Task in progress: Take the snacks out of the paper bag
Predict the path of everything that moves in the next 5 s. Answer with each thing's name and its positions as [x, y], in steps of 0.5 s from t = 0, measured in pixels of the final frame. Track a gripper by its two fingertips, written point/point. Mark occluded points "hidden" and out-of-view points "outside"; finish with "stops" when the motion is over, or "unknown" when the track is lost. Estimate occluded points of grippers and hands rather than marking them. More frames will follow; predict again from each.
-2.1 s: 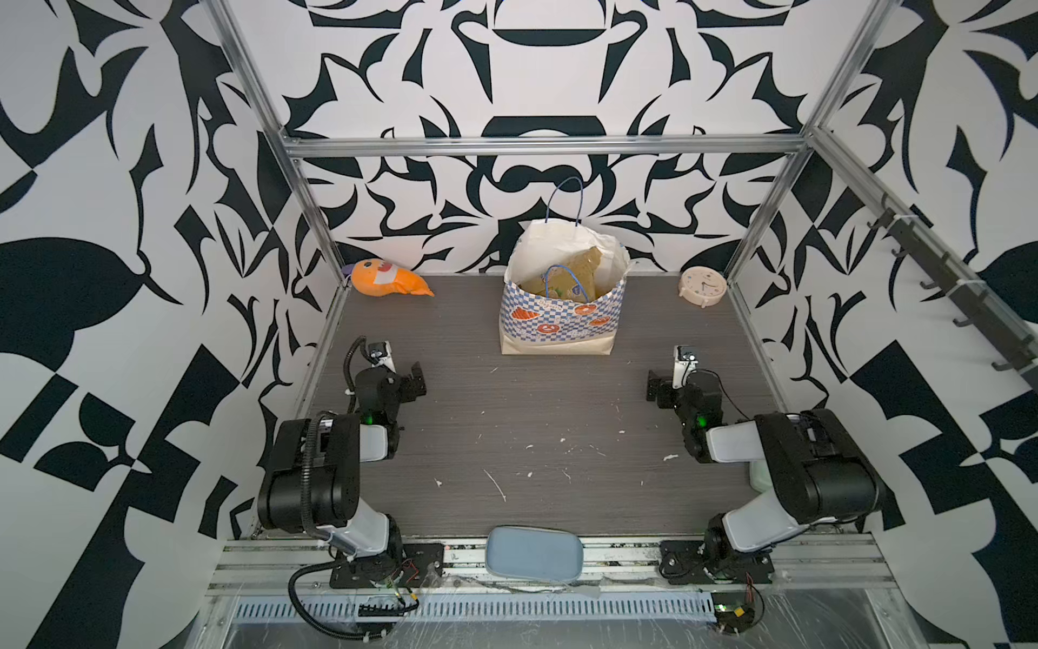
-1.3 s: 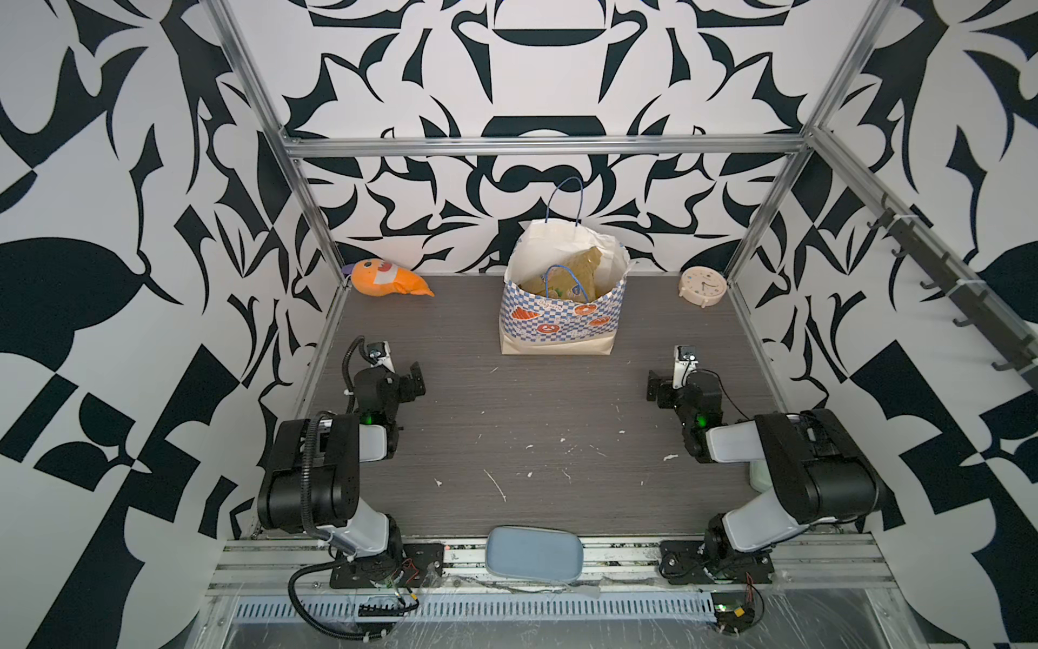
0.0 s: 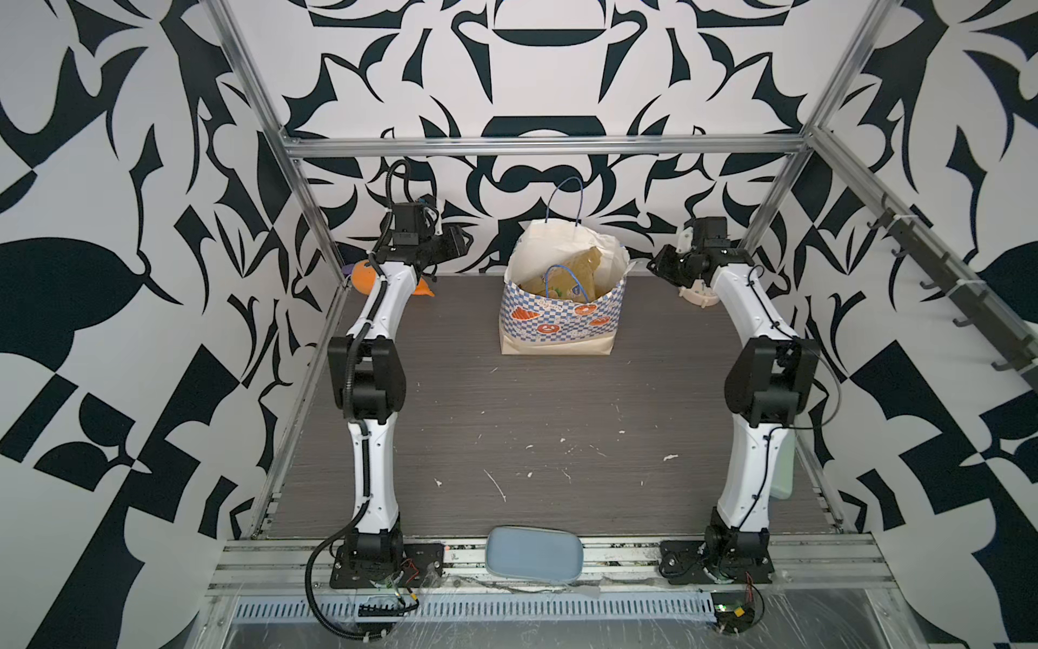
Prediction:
patterned paper bag: [563, 290] [563, 290] [563, 290] [563, 292] [563, 294] [560, 299] [546, 309] [547, 313] [550, 312] [548, 311] [541, 318]
gold snack pouch: [564, 284] [564, 284] [564, 284] [564, 285] [563, 286] [561, 290] [553, 301] [553, 305] [554, 307] [550, 308] [541, 316]
robot's left gripper: [456, 242]/[471, 237] [490, 268]/[500, 264] [510, 268]/[519, 265] [511, 275]/[518, 273] [513, 274]/[520, 273] [515, 276]/[522, 276] [515, 278]/[523, 278] [514, 294]/[520, 294] [506, 282]/[512, 283] [467, 284]/[474, 284] [421, 312]/[430, 311]
robot's right gripper: [645, 264]/[655, 270] [617, 276]/[621, 279] [598, 269]/[602, 272] [586, 281]/[590, 283] [577, 288]/[581, 289] [577, 294]/[582, 296] [568, 306]/[572, 307] [615, 285]/[623, 287] [598, 290]/[604, 293] [548, 282]/[552, 283] [529, 296]/[531, 297]

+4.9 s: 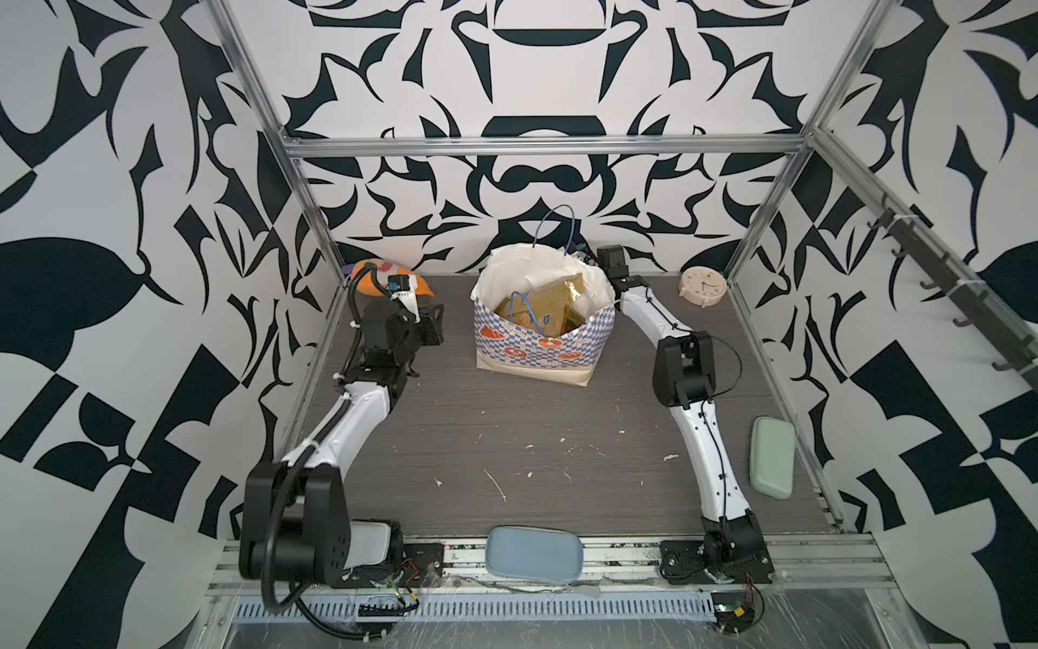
patterned paper bag: [543, 313] [530, 338] [529, 341] [529, 341] [536, 339] [545, 337] stops
gold snack pouch: [545, 310] [527, 339] [524, 342] [524, 342] [530, 342] [537, 341] [537, 341] [537, 341] [537, 341] [534, 336] [531, 330]
robot's left gripper: [432, 307]/[440, 307] [404, 342]/[415, 339] [416, 355]/[423, 353] [448, 371]/[449, 371] [463, 373]/[463, 373] [477, 360]/[477, 360] [448, 339]/[453, 338] [449, 311]/[477, 318] [471, 313]/[496, 323] [469, 309]/[495, 318] [466, 303]/[492, 312]
robot's right gripper: [535, 292]/[537, 293] [515, 314]/[519, 314] [592, 270]/[604, 272] [622, 264]/[646, 266] [538, 305]/[564, 301] [538, 310]/[576, 306] [553, 315]/[589, 312] [549, 327]/[583, 325] [545, 326]/[557, 326] [538, 320]/[538, 320] [524, 314]/[524, 314]

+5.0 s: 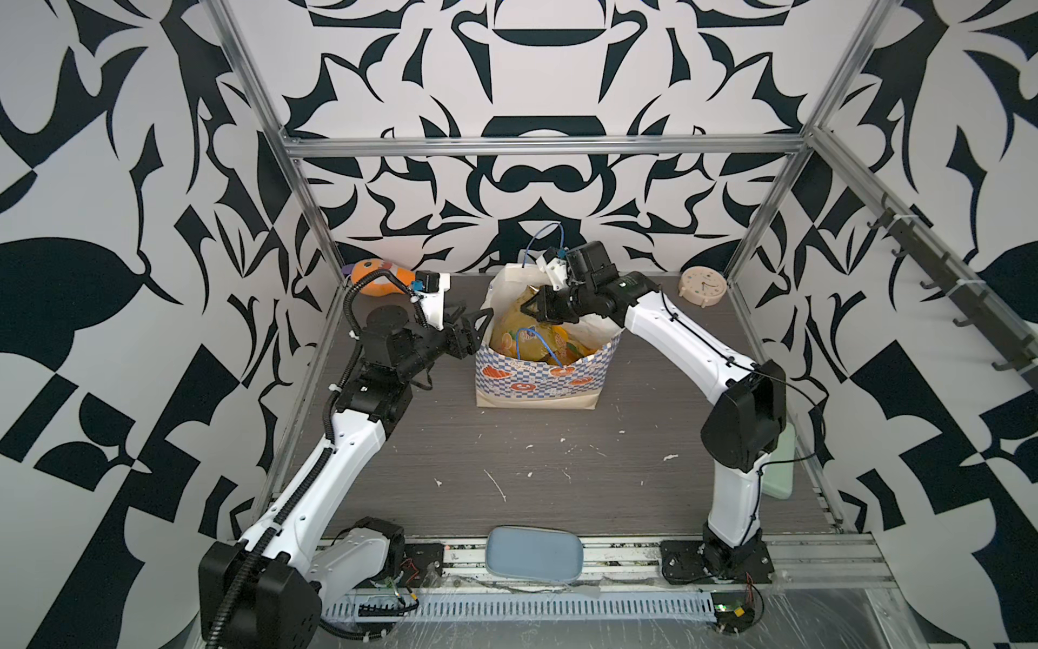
gold snack pouch: [530, 329] [531, 323] [534, 326] [535, 342] [535, 343] [534, 340] [534, 336] [534, 328] [535, 300] [570, 274] [621, 257]
robot's left gripper: [466, 303]/[492, 311] [458, 305]/[485, 312] [453, 304]/[482, 311] [454, 305]/[483, 312] [455, 305]/[484, 311] [455, 305]/[484, 312] [454, 305]/[483, 311] [446, 303]/[478, 309] stops
robot's right gripper: [523, 314]/[523, 314] [518, 301]/[518, 301] [531, 299]/[534, 300] [527, 317]/[545, 317] [519, 330]/[533, 328] [524, 330]/[525, 330] [520, 325]/[521, 325] [525, 312]/[526, 312] [535, 275]/[536, 275] [575, 243]/[575, 244] [619, 216]/[619, 216]

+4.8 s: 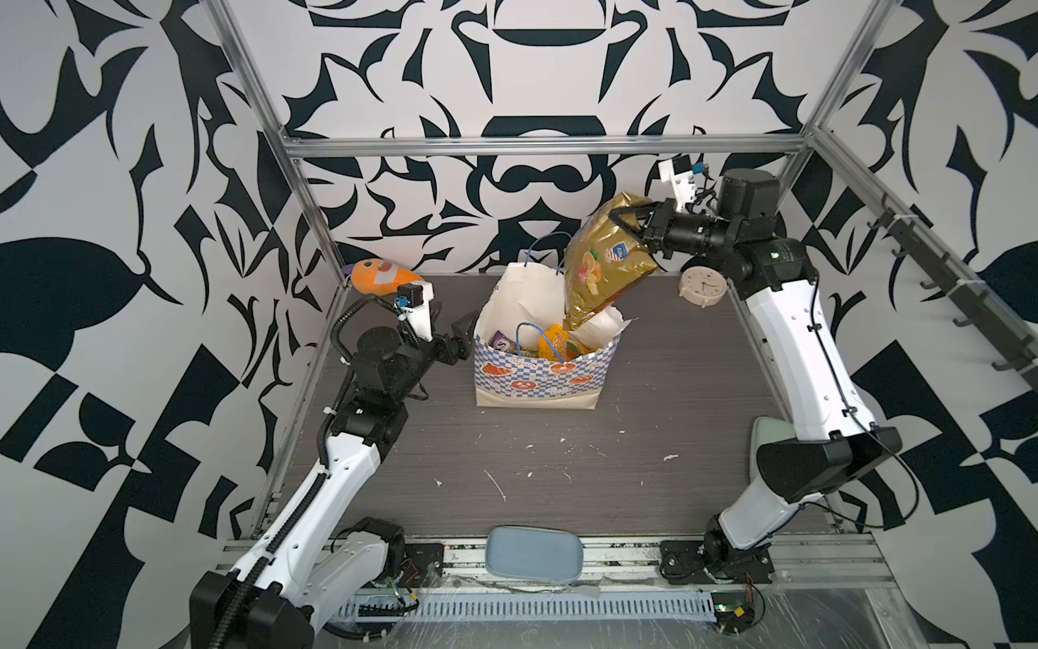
gold snack pouch: [605, 260] [639, 254] [664, 302] [674, 341] [672, 338] [670, 335] [669, 333] [670, 334] [662, 330] [652, 325] [647, 323]
robot's right gripper: [607, 222]/[608, 222] [645, 206]/[645, 206] [717, 160]/[717, 160] [686, 286]/[700, 295] [696, 353]/[718, 376] [656, 358]/[669, 370] [640, 342]/[656, 354] [725, 324]/[750, 347] [697, 344]/[715, 363] [676, 336]/[691, 352] [686, 322]/[702, 339]

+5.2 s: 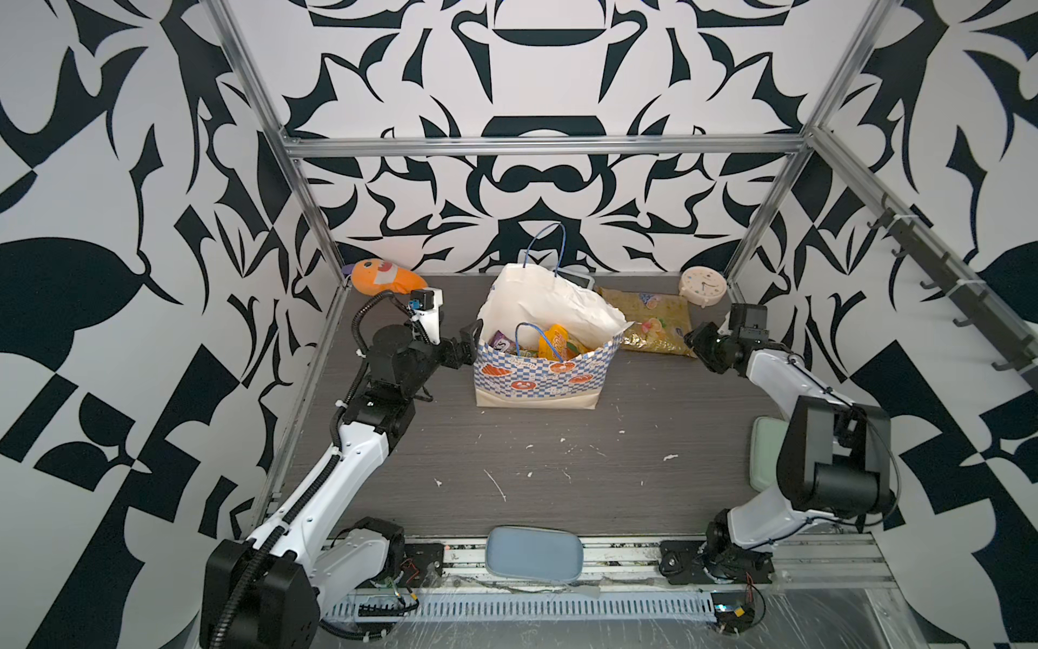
patterned paper bag: [545, 337] [545, 337] [545, 337] [545, 337] [545, 337] [545, 337] [545, 337] [542, 335] [536, 332] [512, 320] [496, 325]
orange snack packet: [560, 347] [560, 347] [560, 347] [560, 347] [560, 347] [560, 347] [560, 347] [559, 346] [553, 342] [532, 333] [517, 338]
robot's left gripper: [443, 314]/[481, 322] [441, 314]/[479, 322] [440, 316]/[478, 323] [432, 311]/[472, 318] [443, 249]/[485, 257] [471, 278]/[509, 288] [490, 283]/[509, 289] [490, 287]/[491, 287] [481, 282]/[482, 282] [460, 264]/[461, 265] [445, 280]/[446, 280]
robot's right gripper: [685, 336]/[698, 351] [673, 349]/[684, 362] [670, 341]/[681, 354] [675, 318]/[689, 334] [619, 259]/[645, 262] [595, 300]/[622, 295] [576, 298]/[599, 288] [562, 302]/[578, 293] [552, 286]/[555, 284] [535, 270]/[535, 270] [508, 265]/[509, 265]

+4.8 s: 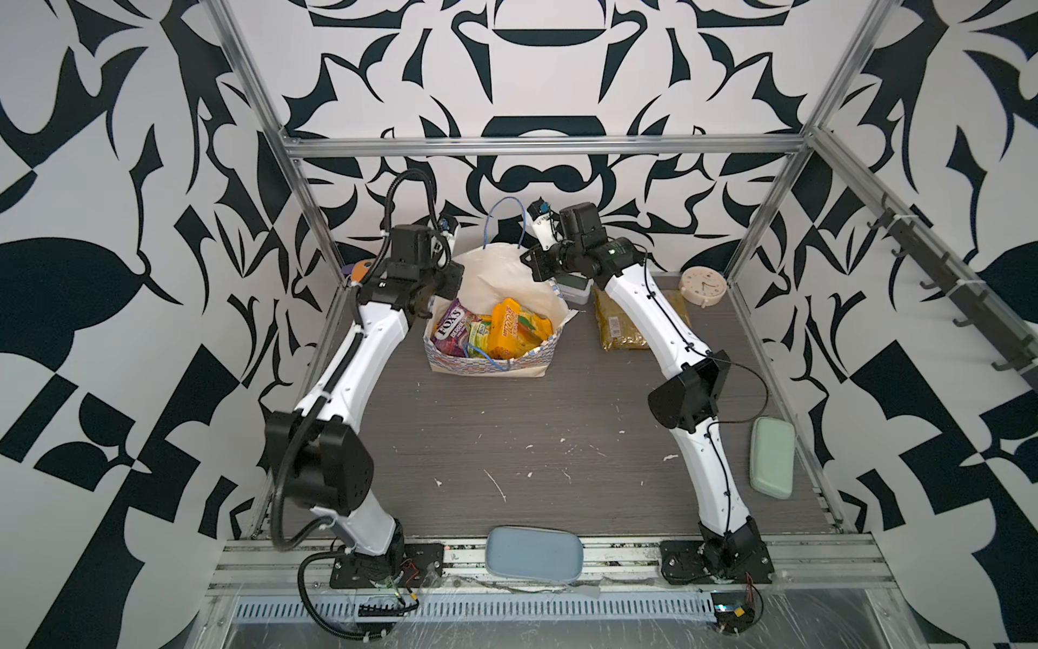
patterned paper bag: [495, 313] [498, 349] [515, 356] [520, 360] [521, 362] [522, 361] [516, 340] [526, 343] [530, 349] stops
orange snack packet: [517, 329] [516, 355] [530, 366] [534, 370] [531, 368] [527, 363] [515, 348] [517, 348] [520, 347] [526, 349] [530, 346]
robot's left gripper: [452, 265]/[453, 266] [446, 309]/[447, 310] [471, 327]/[472, 328] [474, 330]/[474, 330] [474, 338]/[475, 338] [470, 338]/[471, 338] [465, 315]/[466, 316] [483, 332]/[483, 332] [490, 339]/[491, 339] stops
robot's right gripper: [519, 260]/[520, 260] [500, 289]/[501, 288] [521, 287]/[541, 274] [511, 360]/[533, 343] [511, 384]/[547, 371] [514, 373]/[532, 367] [483, 332]/[500, 326] [510, 344]/[512, 343] [520, 353]/[526, 351] [500, 356]/[537, 348] [507, 348]/[534, 344]

